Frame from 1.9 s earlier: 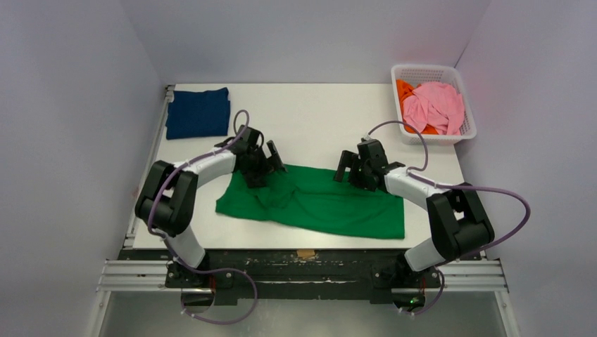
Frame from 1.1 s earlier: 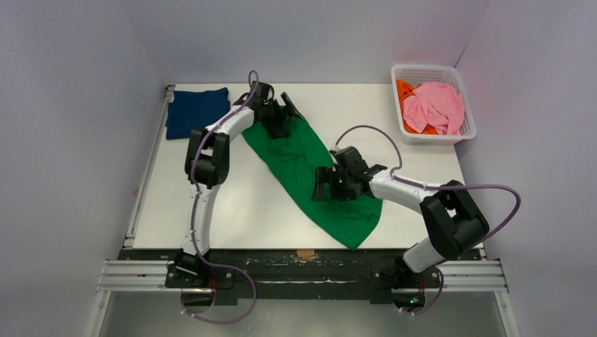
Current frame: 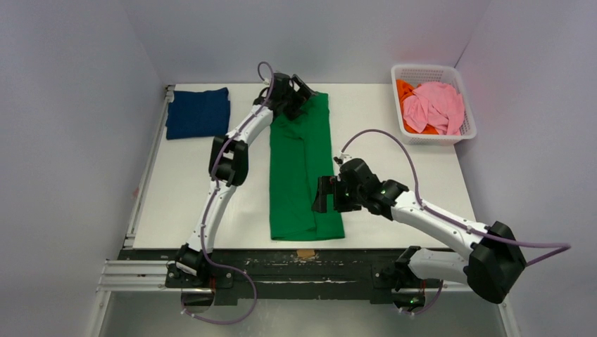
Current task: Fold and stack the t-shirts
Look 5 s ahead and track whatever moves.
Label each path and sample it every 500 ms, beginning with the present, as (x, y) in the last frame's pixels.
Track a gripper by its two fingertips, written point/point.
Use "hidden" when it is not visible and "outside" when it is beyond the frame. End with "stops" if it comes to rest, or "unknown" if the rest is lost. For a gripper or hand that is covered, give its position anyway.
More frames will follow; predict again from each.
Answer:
green t-shirt: (303, 168) (303, 168) (303, 168) (303, 169) (302, 167) (300, 157) (299, 146) stops
robot's left gripper: (303, 109)/(316, 93) (280, 108)/(301, 97) (259, 228)/(278, 225) (276, 233)/(280, 232) (277, 233)/(277, 233) (283, 206)/(283, 206) (281, 167)/(281, 167) (276, 148)/(276, 148) (263, 146)/(281, 138) (258, 181)/(276, 172) (272, 183)/(274, 182)
robot's right gripper: (313, 208)/(335, 207) (326, 214)/(349, 216) (333, 229)/(347, 230) (334, 231)/(340, 231) (335, 230)/(335, 230) (324, 210)/(324, 210) (321, 166)/(321, 166) (326, 147)/(326, 147) (319, 134)/(329, 137) (331, 167)/(341, 171) (328, 180)/(331, 181)

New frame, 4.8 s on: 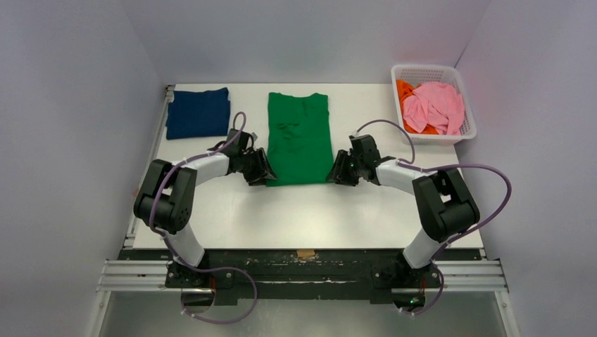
green t-shirt: (299, 140) (297, 153) (295, 150) (294, 148) (294, 145) (295, 145) (298, 144) (277, 133) (237, 119) (215, 105) (200, 101)
robot's left gripper: (269, 183)/(276, 179) (273, 190)/(273, 190) (270, 202)/(270, 202) (265, 151)/(265, 151) (263, 126)/(267, 123) (252, 139)/(270, 128) (273, 143)/(282, 137) (270, 132)/(270, 132) (226, 106)/(226, 106) (202, 80)/(202, 80) (178, 83)/(178, 83)
robot's right gripper: (328, 179)/(335, 181) (329, 186)/(329, 186) (332, 196)/(332, 196) (330, 142)/(330, 142) (322, 118)/(325, 119) (323, 118)/(341, 125) (331, 137)/(350, 143) (336, 140)/(356, 145) (346, 137)/(367, 143) (350, 135)/(372, 142) (351, 136)/(373, 143)

